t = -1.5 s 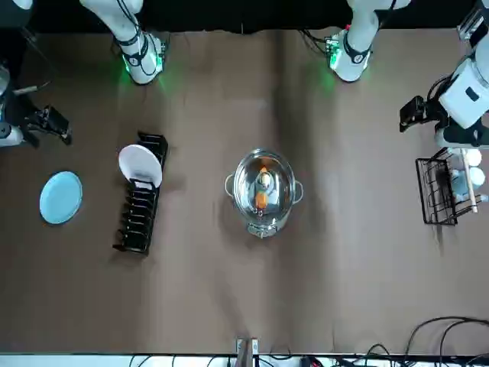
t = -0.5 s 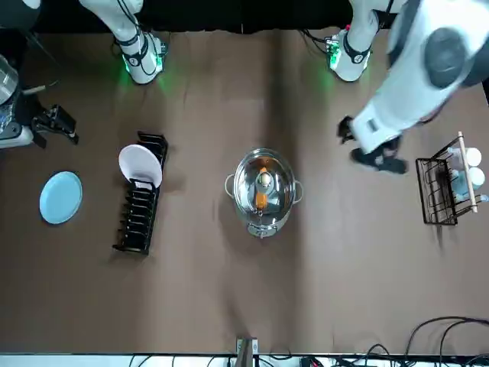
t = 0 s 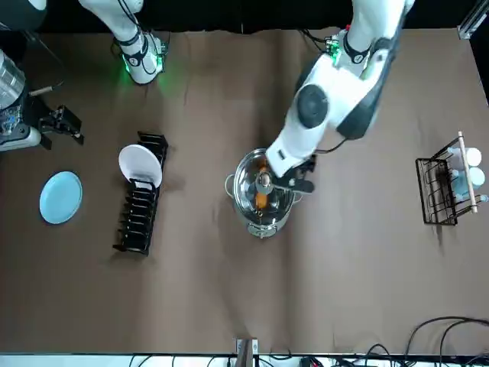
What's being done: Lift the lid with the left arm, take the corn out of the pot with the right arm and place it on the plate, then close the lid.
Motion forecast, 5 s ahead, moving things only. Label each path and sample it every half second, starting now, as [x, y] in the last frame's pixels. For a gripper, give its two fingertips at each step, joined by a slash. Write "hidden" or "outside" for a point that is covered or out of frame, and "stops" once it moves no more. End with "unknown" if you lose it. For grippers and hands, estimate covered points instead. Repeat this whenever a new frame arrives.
glass pot lid: [264, 186] [264, 186] [264, 186] [264, 186] [263, 187] [279, 187] [339, 185] [372, 187] [405, 188] stops
left gripper: [81, 144]/[83, 138] [73, 147]/[75, 140] [64, 150]/[67, 143] [65, 149]/[68, 143] [71, 147]/[74, 140] [76, 144]/[78, 138] [80, 146]/[83, 140] [133, 156]/[136, 149] [186, 167]/[189, 159] [234, 176]/[238, 170] [253, 185]/[265, 181]
right gripper: [267, 173]/[274, 177] [263, 176]/[273, 180] [259, 179]/[272, 182] [258, 180]/[270, 183] [259, 181]/[269, 183] [274, 177]/[282, 181] [331, 175]/[335, 182] [364, 178]/[369, 185] [398, 180]/[403, 187] stops

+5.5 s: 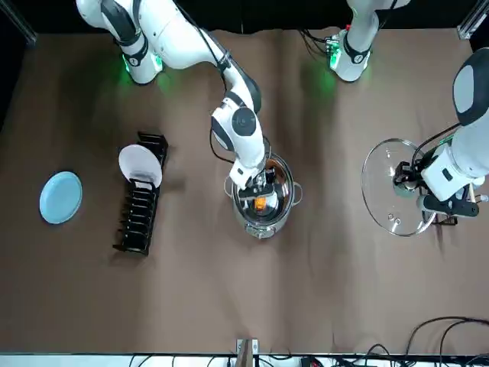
glass pot lid: [402, 187] [402, 187] [401, 187] [399, 187] [398, 187] [352, 181] [320, 191] [272, 188] [267, 189] [263, 189] [263, 186]
orange corn cob: [261, 190] [261, 190] [262, 189] [262, 189] [262, 189] [251, 190] [197, 209] [106, 214] [84, 205] [70, 199] [65, 196]
left gripper: [255, 187]/[270, 184] [256, 189]/[269, 187] [256, 189]/[269, 187] [256, 188]/[268, 187] [256, 188]/[268, 187] [245, 188]/[258, 186] [193, 209]/[207, 203] [112, 212]/[111, 203] [90, 204]/[88, 195] [76, 198]/[74, 189] [71, 194]/[69, 185]
right gripper: [395, 180]/[400, 187] [395, 180]/[400, 187] [394, 179]/[398, 187] [392, 179]/[397, 187] [390, 179]/[396, 187] [345, 173]/[350, 181] [313, 182]/[319, 189] [267, 180]/[276, 183] [262, 182]/[271, 184] [259, 182]/[269, 184] [258, 180]/[269, 183]

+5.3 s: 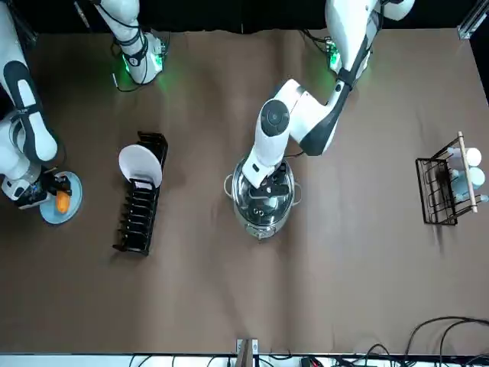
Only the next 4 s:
left gripper: [69, 192]/[66, 183] [65, 195]/[63, 186] [61, 199]/[59, 189] [61, 199]/[59, 188] [55, 196]/[54, 189] [67, 201]/[67, 195] [85, 197]/[86, 190] [70, 153]/[72, 146] [79, 147]/[82, 140]
right gripper: [258, 180]/[270, 182] [261, 175]/[273, 179] [265, 171]/[276, 175] [338, 135]/[342, 144] [361, 112]/[364, 120] [376, 103]/[378, 110] [386, 109]/[387, 115] stops

